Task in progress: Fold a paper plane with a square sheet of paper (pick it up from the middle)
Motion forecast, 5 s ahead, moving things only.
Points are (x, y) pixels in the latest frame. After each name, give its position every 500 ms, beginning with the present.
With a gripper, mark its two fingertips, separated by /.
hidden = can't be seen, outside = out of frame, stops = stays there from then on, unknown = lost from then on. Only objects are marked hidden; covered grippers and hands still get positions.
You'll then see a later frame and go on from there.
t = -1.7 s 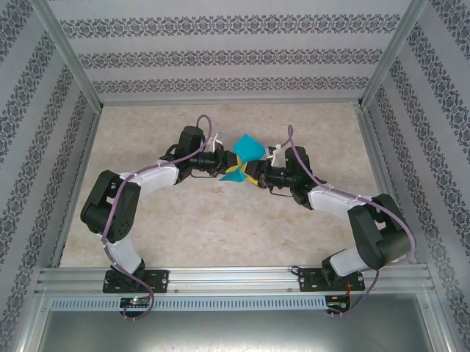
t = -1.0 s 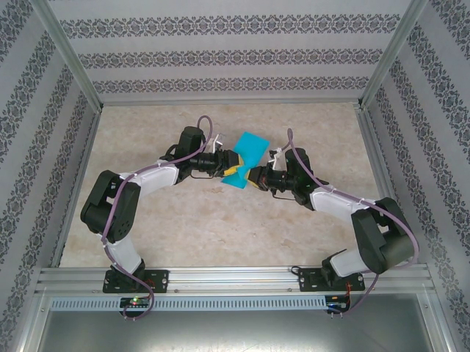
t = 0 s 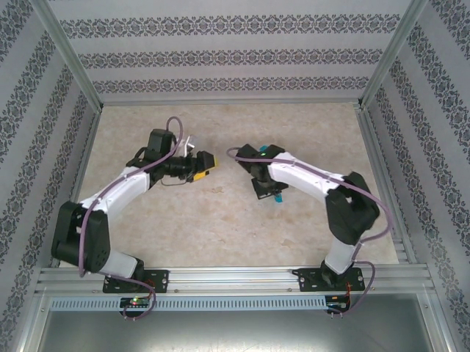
turquoise paper sheet: (275, 173) (259, 182) (246, 190) (246, 188) (246, 188) (245, 189) (244, 190) stops
robot's left gripper: (209, 172)/(219, 165) (197, 190)/(207, 183) (198, 196)/(208, 188) (228, 182)/(236, 178) (238, 179)/(245, 176) (236, 184)/(244, 182) stops
robot's right gripper: (274, 191)/(274, 191) (240, 205)/(248, 203) (238, 199)/(248, 198) (262, 199)/(273, 201) (260, 200)/(270, 203) (258, 202)/(264, 203) (258, 201)/(261, 202) (257, 196)/(260, 197) (255, 198)/(255, 198) (247, 194)/(248, 194) (242, 194)/(242, 194)

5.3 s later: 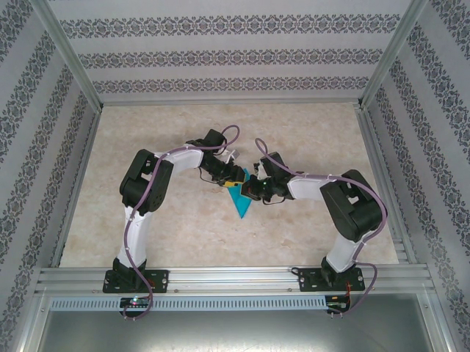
robot's left gripper: (237, 185)/(244, 183) (237, 186)/(245, 184) (237, 186)/(245, 184) (237, 186)/(245, 184) (238, 186)/(245, 184) (237, 185)/(246, 182) (227, 176)/(235, 174) (230, 185)/(234, 184) (233, 194)/(237, 193) (233, 197)/(237, 197) (233, 200)/(235, 199)

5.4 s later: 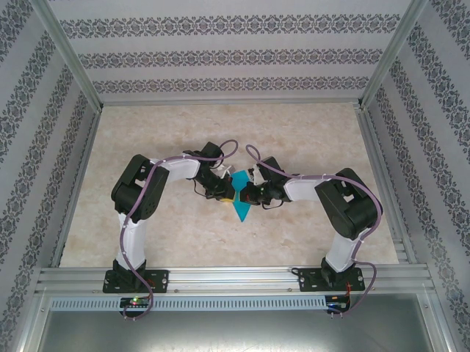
robot's right gripper: (240, 200)/(240, 200) (245, 201)/(247, 202) (247, 200)/(249, 201) (247, 196)/(249, 197) (246, 192)/(248, 193) (247, 192)/(250, 193) (250, 191)/(253, 192) (250, 191)/(254, 191) (244, 193)/(247, 194) (236, 203)/(238, 204) (234, 206)/(236, 207)

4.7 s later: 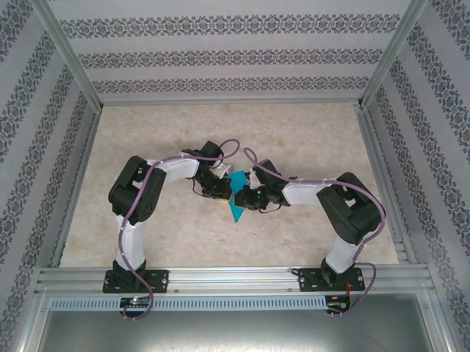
robot's right gripper: (234, 204)/(237, 205) (234, 207)/(236, 208) (234, 209)/(236, 210) (230, 213)/(233, 213) (229, 216)/(232, 217) (228, 219)/(230, 219) (226, 223)/(229, 223) (226, 228)/(228, 228) (238, 207)/(241, 208) (245, 199)/(248, 200) (246, 198)/(249, 199)

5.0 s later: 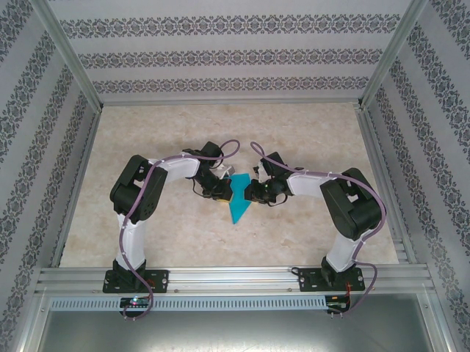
robot's left gripper: (230, 202)/(230, 202) (226, 198)/(230, 198) (228, 192)/(232, 192) (230, 207)/(231, 207) stops
robot's right gripper: (246, 198)/(249, 199) (245, 198)/(248, 199) (244, 198)/(247, 199) (242, 195)/(246, 196) (248, 193)/(253, 196) (247, 196)/(253, 199) (243, 195)/(247, 198) (239, 203)/(241, 204) stops

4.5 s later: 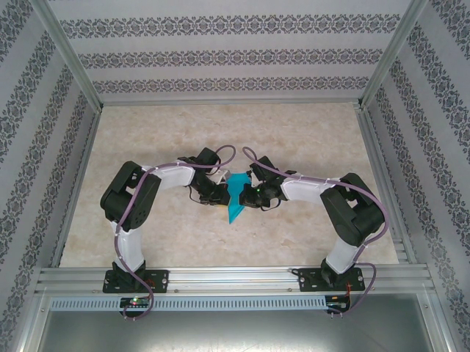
robot's right gripper: (241, 203)/(242, 203) (241, 203)/(242, 204) (241, 203)/(242, 203) (240, 202)/(242, 203) (238, 199)/(243, 200) (241, 201)/(242, 201) (238, 201)/(238, 201) (235, 200)/(236, 200) (233, 198)/(236, 199) (235, 192)/(238, 194) (235, 188)/(238, 190)

